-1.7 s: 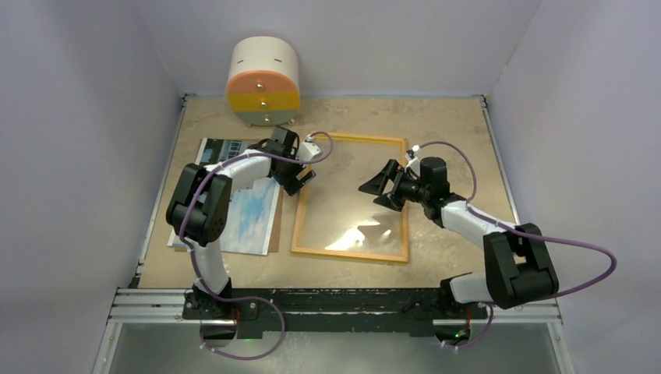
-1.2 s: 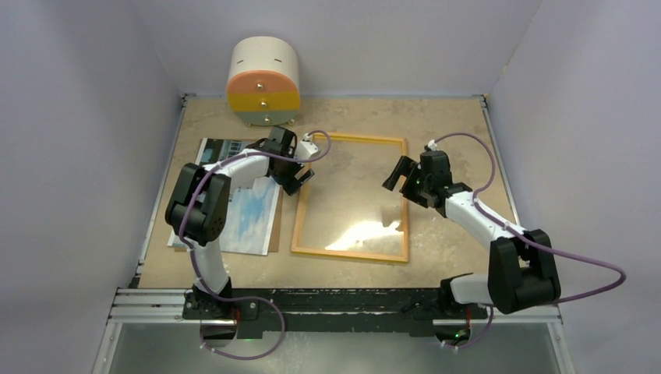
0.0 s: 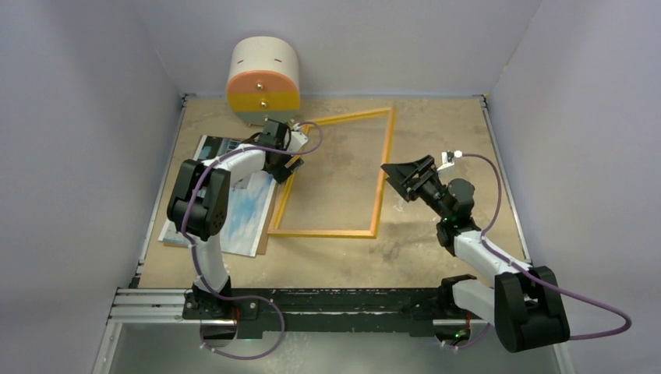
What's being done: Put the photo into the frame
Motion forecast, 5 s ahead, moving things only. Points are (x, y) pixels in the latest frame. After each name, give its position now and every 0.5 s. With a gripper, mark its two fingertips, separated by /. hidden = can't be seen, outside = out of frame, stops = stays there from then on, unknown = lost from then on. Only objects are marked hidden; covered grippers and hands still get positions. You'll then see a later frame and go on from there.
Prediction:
yellow wooden picture frame: (335, 175) (332, 169) (329, 165) (336, 167) (345, 171) (340, 173) (334, 171) (333, 170) (331, 170) (337, 180) (342, 188)
robot's left gripper: (268, 161)/(285, 179) (273, 161)/(290, 180) (279, 166)/(296, 184) (289, 175)/(305, 192) (285, 174)/(302, 190) (275, 102)/(297, 120) (326, 137)/(338, 162) (325, 164)/(338, 194) (313, 165)/(321, 184) (310, 173)/(310, 175) (305, 149)/(306, 151)
robot's right gripper: (380, 167)/(385, 179) (375, 158)/(371, 164) (367, 141)/(358, 144) (348, 148)/(341, 156) (345, 148)/(342, 155) (342, 150)/(341, 158) (339, 147)/(339, 156) (338, 144)/(338, 154) (337, 148)/(338, 158) (353, 170)/(355, 179) (370, 203)/(374, 206)

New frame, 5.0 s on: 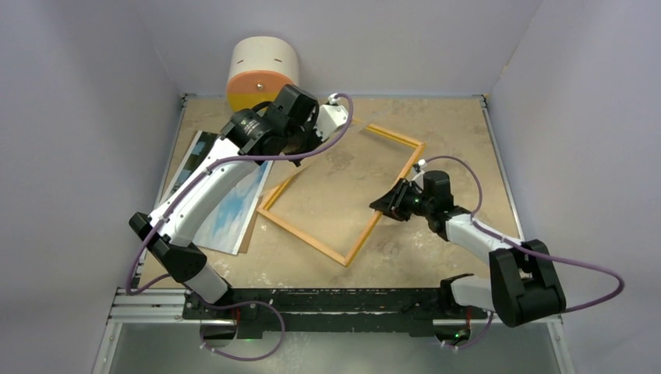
clear plastic pane: (340, 184) (338, 178) (338, 182) (341, 185) (343, 185) (347, 193) (349, 197) (349, 197) (349, 197) (345, 195) (341, 193)
robot's left gripper: (305, 148)/(306, 150) (299, 131)/(301, 133) (295, 131)/(297, 133) (292, 130)/(293, 132) (284, 121)/(285, 122) (302, 165)/(303, 167) (322, 208)/(323, 210) (328, 210)/(329, 211) (332, 214)/(333, 218) (331, 198)/(340, 220) (282, 158)/(299, 175)
robot's right gripper: (370, 205)/(374, 209) (375, 204)/(381, 207) (382, 205)/(388, 207) (396, 201)/(407, 202) (386, 171)/(411, 182) (378, 167)/(395, 184) (378, 174)/(388, 196) (358, 184)/(371, 205) (354, 189)/(355, 190) (357, 176)/(357, 176) (371, 185)/(371, 185)

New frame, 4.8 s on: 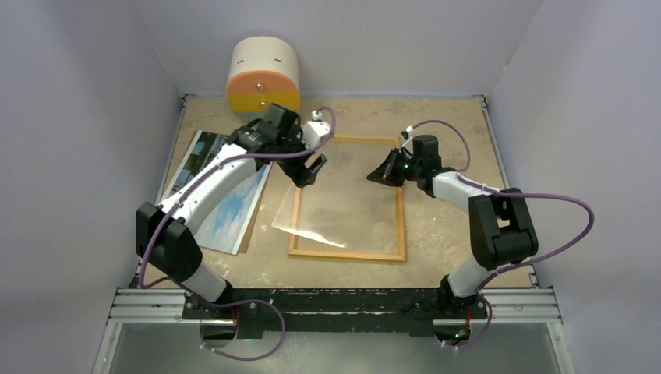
yellow wooden picture frame: (349, 197) (348, 198) (346, 199) (343, 204) (337, 213) stops
clear plastic pane: (341, 191) (343, 197) (344, 202) (342, 206) (337, 210) (335, 200) (329, 184) (333, 209) (336, 213) stops
robot's left gripper: (299, 161)/(314, 181) (288, 179)/(302, 191) (295, 178)/(303, 183) (297, 178)/(302, 183) (289, 188)/(297, 195) (262, 155)/(278, 164) (237, 161)/(255, 168) (246, 176)/(263, 185) (259, 176)/(275, 187) (268, 180)/(282, 190) (272, 178)/(286, 189)
robot's right gripper: (367, 177)/(367, 177) (375, 190)/(375, 190) (378, 195)/(378, 195) (376, 196)/(376, 196) (371, 189)/(371, 189) (358, 174)/(358, 174) (352, 174)/(352, 174) (361, 193)/(361, 193) (367, 198)/(367, 198) stops

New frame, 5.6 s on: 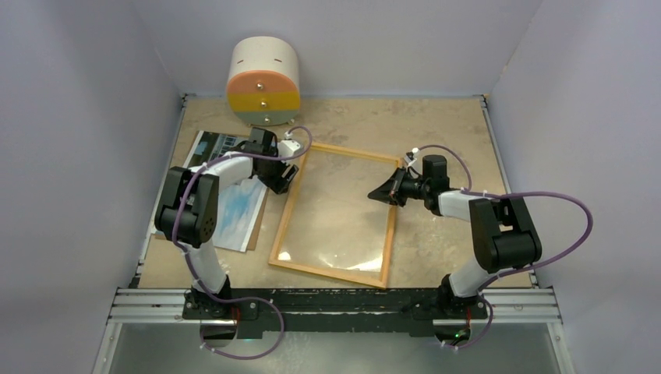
yellow wooden picture frame: (337, 215) (338, 213) (339, 212) (339, 211) (337, 211) (337, 212) (338, 212) (338, 212) (339, 212) (344, 213) (355, 215)
clear plastic pane: (337, 215) (338, 213) (339, 212) (339, 211) (337, 211) (337, 212) (338, 212) (338, 212) (339, 212) (344, 213) (355, 215)
robot's left gripper: (274, 178)/(287, 190) (276, 179)/(288, 192) (277, 180)/(289, 192) (277, 180)/(289, 192) (276, 180)/(288, 192) (275, 179)/(286, 192) (276, 180)/(287, 192) (276, 180)/(287, 192) (275, 179)/(287, 192) (282, 182)/(293, 195) (267, 166)/(281, 179)
robot's right gripper: (369, 195)/(369, 195) (367, 188)/(367, 188) (366, 185)/(366, 185) (367, 190)/(367, 190) (363, 193)/(363, 193) (357, 188)/(364, 197) (353, 192)/(372, 202) (363, 189)/(385, 197) (371, 188)/(394, 194) (364, 182)/(386, 189) (334, 157)/(355, 163)

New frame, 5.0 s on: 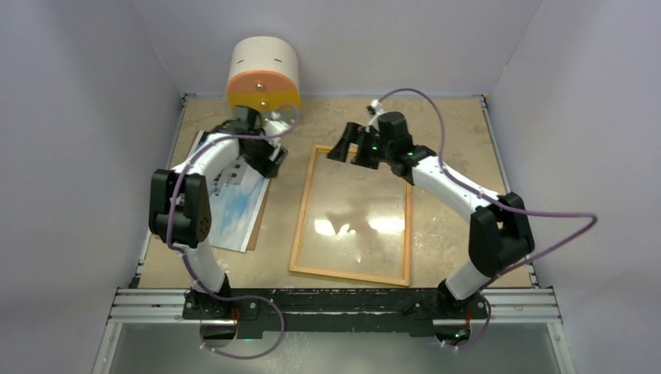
photo of building and sky: (219, 190) (221, 190) (221, 190) (221, 190) (230, 194) stops
brown backing board: (223, 190) (223, 190) (223, 190) (224, 190) (233, 193) (237, 194) stops
robot's left gripper: (261, 162)/(276, 175) (162, 150)/(182, 157) (152, 152)/(172, 157) (164, 158)/(183, 163) (171, 165)/(189, 172) (176, 163)/(193, 171) stops
robot's right gripper: (329, 156)/(351, 161) (271, 179)/(293, 181) (275, 178)/(298, 182) (275, 174)/(297, 181) (281, 166)/(301, 175) (283, 147)/(297, 155) (287, 150)/(292, 153) (289, 153)/(291, 154) (291, 154)/(291, 154) (284, 151)/(284, 151) (283, 156)/(283, 156)

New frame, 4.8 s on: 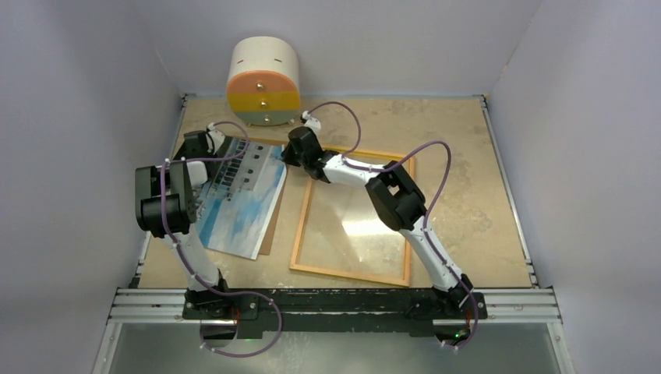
robot's left gripper: (179, 162)/(195, 171) (171, 162)/(192, 172) (175, 170)/(196, 180) (174, 169)/(195, 179) (173, 168)/(194, 178) (173, 168)/(194, 178) (174, 167)/(195, 177) (176, 165)/(195, 175) (176, 164)/(195, 175) (170, 163)/(192, 174) (146, 144)/(177, 155)
robot's right gripper: (282, 155)/(282, 155) (290, 147)/(290, 147) (334, 121)/(341, 123) (281, 167)/(293, 170) (290, 176)/(303, 179) (291, 168)/(306, 172) (291, 166)/(298, 170) (285, 164)/(291, 168) (278, 167)/(281, 169) (275, 160)/(276, 160) (300, 120)/(300, 120)

